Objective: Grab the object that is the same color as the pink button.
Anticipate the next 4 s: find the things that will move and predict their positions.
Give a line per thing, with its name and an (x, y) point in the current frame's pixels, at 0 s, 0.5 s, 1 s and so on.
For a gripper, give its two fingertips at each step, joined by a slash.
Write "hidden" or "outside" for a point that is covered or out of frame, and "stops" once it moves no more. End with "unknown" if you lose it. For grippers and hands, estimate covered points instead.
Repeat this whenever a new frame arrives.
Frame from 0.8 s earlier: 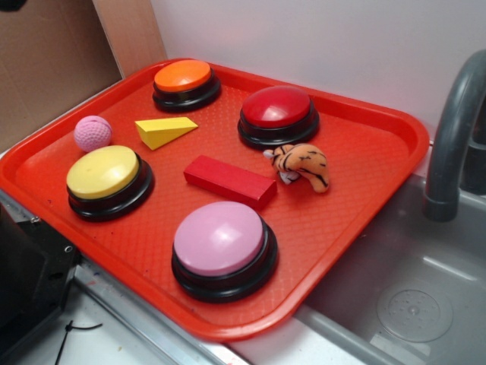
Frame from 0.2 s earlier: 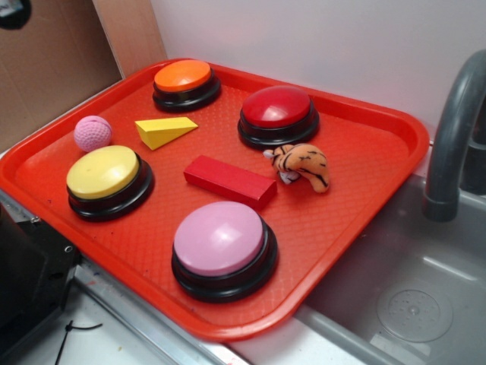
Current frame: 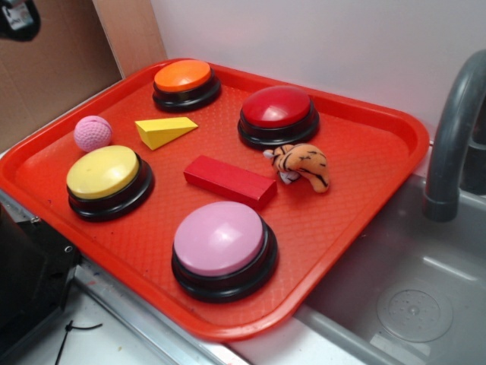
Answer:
pink golf ball: (93, 134) (93, 134) (93, 134) (95, 133) (106, 132) (103, 131) (93, 111) (77, 56) (80, 12)
yellow wedge block: (163, 131) (163, 131) (163, 131) (164, 131) (171, 129) (175, 128) stops
robot's right gripper: outside/(27, 35) outside/(46, 71) (19, 102)/(75, 100) (46, 130)/(100, 121) (74, 143)/(124, 134) (91, 140)/(127, 131) (80, 129)/(108, 126) (84, 58)/(110, 58) (99, 3)/(125, 1)

